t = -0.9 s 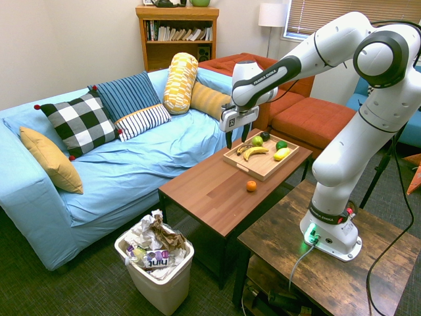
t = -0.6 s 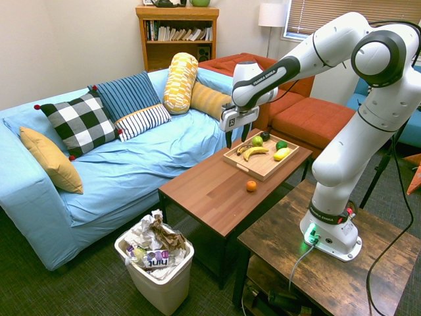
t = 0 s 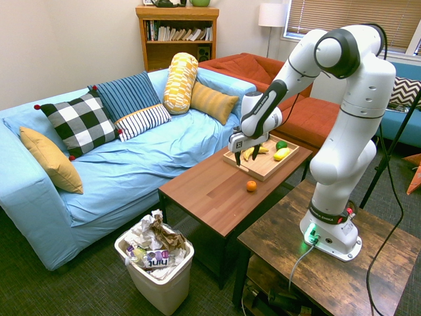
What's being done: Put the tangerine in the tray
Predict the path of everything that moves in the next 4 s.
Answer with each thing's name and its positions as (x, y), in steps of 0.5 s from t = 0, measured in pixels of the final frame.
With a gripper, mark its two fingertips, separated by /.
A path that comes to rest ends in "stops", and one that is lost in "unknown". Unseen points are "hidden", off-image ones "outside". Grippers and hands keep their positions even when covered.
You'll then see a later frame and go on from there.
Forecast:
orange tangerine: (251, 186) (251, 186) (251, 186) (251, 186) (254, 176) (258, 161) (261, 152) (262, 159) (262, 162)
robot gripper: (239, 165)/(253, 160) (241, 179)/(257, 174) (242, 188)/(257, 182) (244, 190)/(258, 185) (248, 179)/(260, 175) (253, 163)/(262, 160) (257, 153)/(265, 151) (258, 160)/(266, 158) (258, 163)/(266, 161)

